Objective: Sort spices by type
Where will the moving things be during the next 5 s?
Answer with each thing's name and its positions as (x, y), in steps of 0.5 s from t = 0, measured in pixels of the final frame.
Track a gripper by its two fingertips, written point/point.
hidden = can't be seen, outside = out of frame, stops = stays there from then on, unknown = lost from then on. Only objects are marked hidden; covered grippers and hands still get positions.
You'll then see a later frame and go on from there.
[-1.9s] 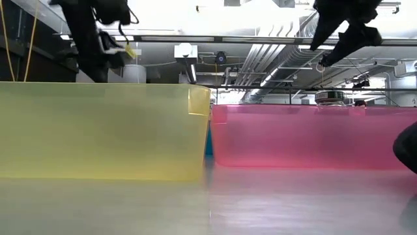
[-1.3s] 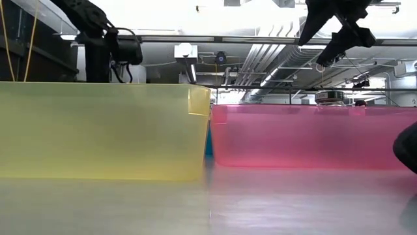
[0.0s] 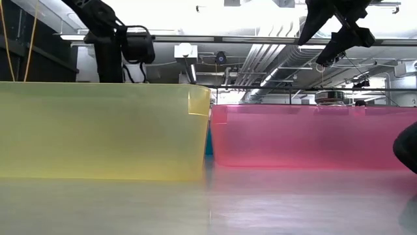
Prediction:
robot's left gripper: (117, 116)/(117, 116) (106, 119)/(106, 119) (108, 131)/(108, 131) (120, 132)/(120, 132) (105, 128)/(105, 128) (108, 82)/(108, 82) (96, 98)/(109, 98) (101, 127)/(124, 128) stops

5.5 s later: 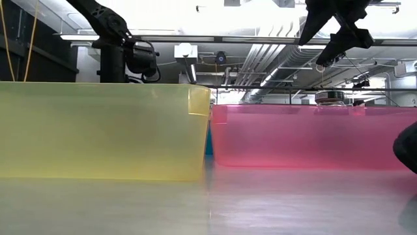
robot's left gripper: (100, 132)/(125, 133) (94, 142)/(119, 147) (94, 142)/(113, 147) (96, 111)/(113, 112) (150, 62)/(163, 47) (200, 0)/outside outside outside outside outside outside
robot's right gripper: (300, 47)/(316, 64) (299, 47)/(316, 64) (299, 47)/(316, 64) (278, 23)/(293, 47) outside/(264, 16) outside outside outside outside outside outside

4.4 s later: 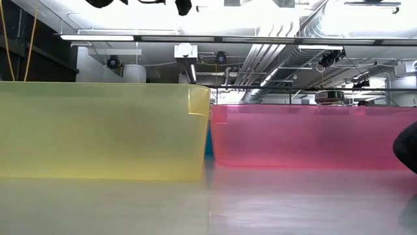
red spice container: hidden hidden hidden hidden hidden (191, 78) (187, 88) (181, 87) (184, 88) hidden hidden
robot's left gripper: outside outside (200, 19)/outside (120, 48)/(133, 20) (106, 63)/(121, 33) stops
robot's right gripper: outside outside outside outside/(227, 15) (179, 65)/(192, 77) (183, 80)/(197, 89) (176, 91)/(190, 99) (170, 86)/(184, 96) (169, 84)/(182, 95) (172, 87)/(182, 97) (170, 108)/(181, 118)

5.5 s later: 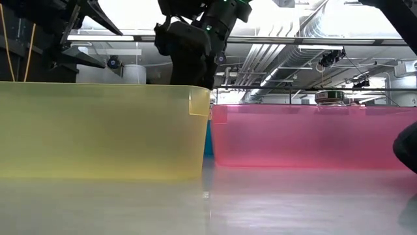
robot's left gripper: (106, 65)/(122, 35) (106, 65)/(122, 35) (106, 65)/(122, 35) (106, 65)/(122, 35) (106, 65)/(122, 35) (105, 65)/(119, 34) (119, 31)/outside outside (71, 3)/outside (106, 58)/(128, 47) (99, 92)/(120, 89)
robot's right gripper: (170, 105)/(178, 114) (187, 86)/(188, 92) (186, 101)/(186, 102) (198, 111)/(198, 111) (181, 106)/(181, 106) (187, 94)/(187, 94) (223, 59)/(223, 59) (274, 16)/(274, 16) outside outside outside

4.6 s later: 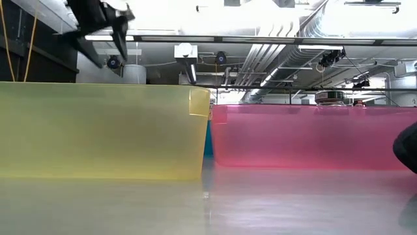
dark spice jar with silver lid: hidden hidden hidden hidden hidden hidden (155, 87) (176, 86) (197, 105) hidden hidden
robot's left gripper: (104, 68)/(126, 61) (98, 96)/(119, 94) (92, 102)/(113, 102) (87, 114)/(109, 116) (85, 120)/(107, 122) (91, 122)/(104, 122) (110, 108)/(121, 105) (189, 65)/(197, 58) (205, 90)/(209, 89) (208, 118)/(213, 118) (210, 117)/(215, 118)
robot's right gripper: outside outside (302, 7)/(302, 7) (303, 13)/(303, 13) stops

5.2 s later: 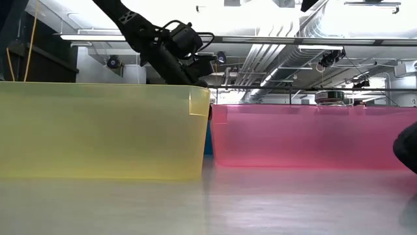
robot's left gripper: (210, 117)/(215, 118) (205, 111)/(211, 113) (208, 104)/(214, 104) (201, 95)/(208, 94) (204, 106)/(204, 106) (208, 107)/(208, 107) (207, 115)/(207, 115) stops

